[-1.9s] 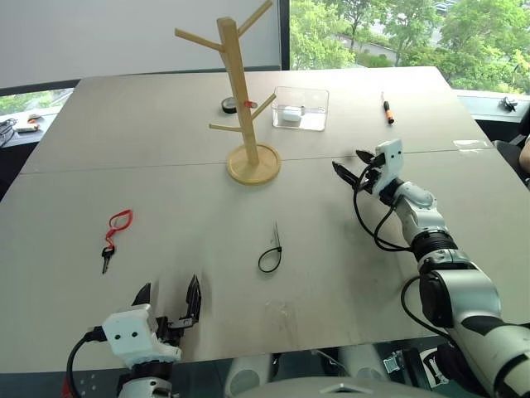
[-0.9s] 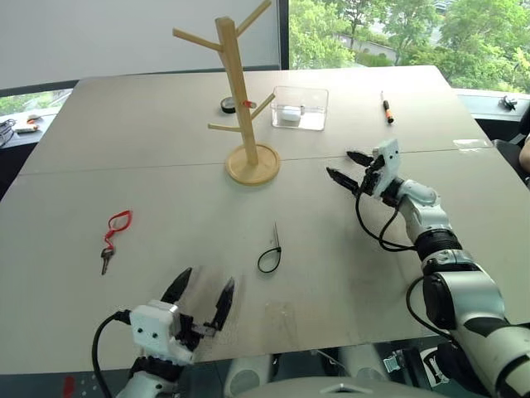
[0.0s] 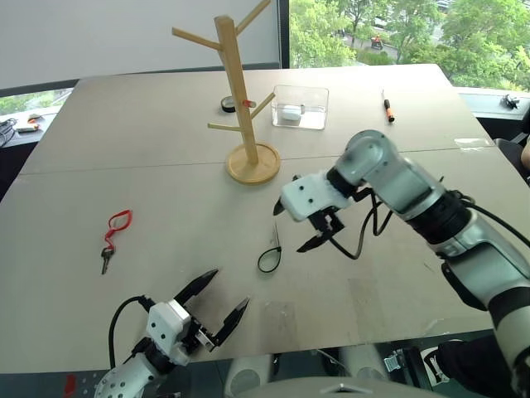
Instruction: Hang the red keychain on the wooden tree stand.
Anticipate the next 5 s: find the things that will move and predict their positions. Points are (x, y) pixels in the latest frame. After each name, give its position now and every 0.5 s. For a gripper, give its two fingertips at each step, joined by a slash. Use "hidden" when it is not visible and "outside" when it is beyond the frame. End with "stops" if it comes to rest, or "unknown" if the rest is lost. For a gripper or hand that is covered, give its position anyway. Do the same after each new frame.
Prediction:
black zip tie: (270, 253) (270, 253) (270, 253) (270, 253) (270, 253) (265, 248) (318, 167) (415, 168) (454, 170) stops
left gripper: (219, 269)/(249, 298) (229, 268)/(260, 297) (225, 269)/(258, 297) (224, 270)/(256, 298) (225, 265)/(259, 292) (225, 264)/(259, 289) (228, 254)/(263, 279) (233, 250)/(267, 276) (210, 245)/(245, 266) (148, 237)/(188, 244) (105, 232)/(146, 233)
right gripper: (274, 215)/(296, 251) (250, 240)/(274, 274) (247, 242)/(267, 274) (244, 238)/(263, 269) (247, 235)/(264, 266) (253, 249)/(256, 253) (312, 161)/(314, 164) (410, 153)/(410, 157) (425, 164)/(423, 177) (364, 202)/(366, 234) (325, 226)/(328, 269)

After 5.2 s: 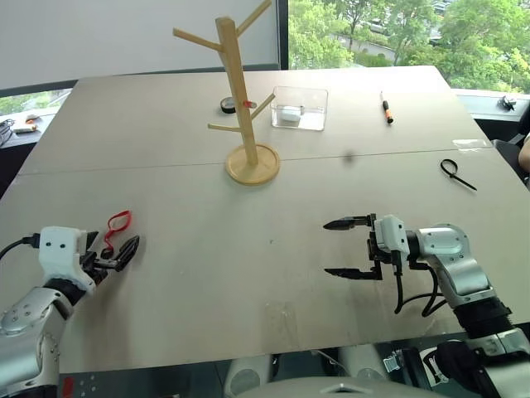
red keychain with key: (113, 237) (113, 238) (112, 240) (113, 237) (117, 216) (153, 178) (179, 131) (231, 131) (245, 126) (251, 120) (253, 116)
left gripper: (99, 231)/(138, 235) (96, 232)/(135, 236) (95, 232)/(133, 236) (107, 238)/(113, 239) (124, 218)/(128, 219) (153, 183)/(157, 185) (182, 137)/(186, 138) (229, 138)/(233, 140) (244, 134)/(248, 136) (250, 129)/(255, 132) (251, 126)/(256, 129)
right gripper: (323, 226)/(324, 269) (320, 224)/(320, 267) (320, 222)/(318, 263) (320, 218)/(318, 258) (323, 209)/(318, 249) (325, 197)/(319, 236) (333, 163)/(322, 201) (344, 132)/(328, 168) (343, 130)/(328, 167) (338, 130)/(327, 170) (336, 127)/(326, 168)

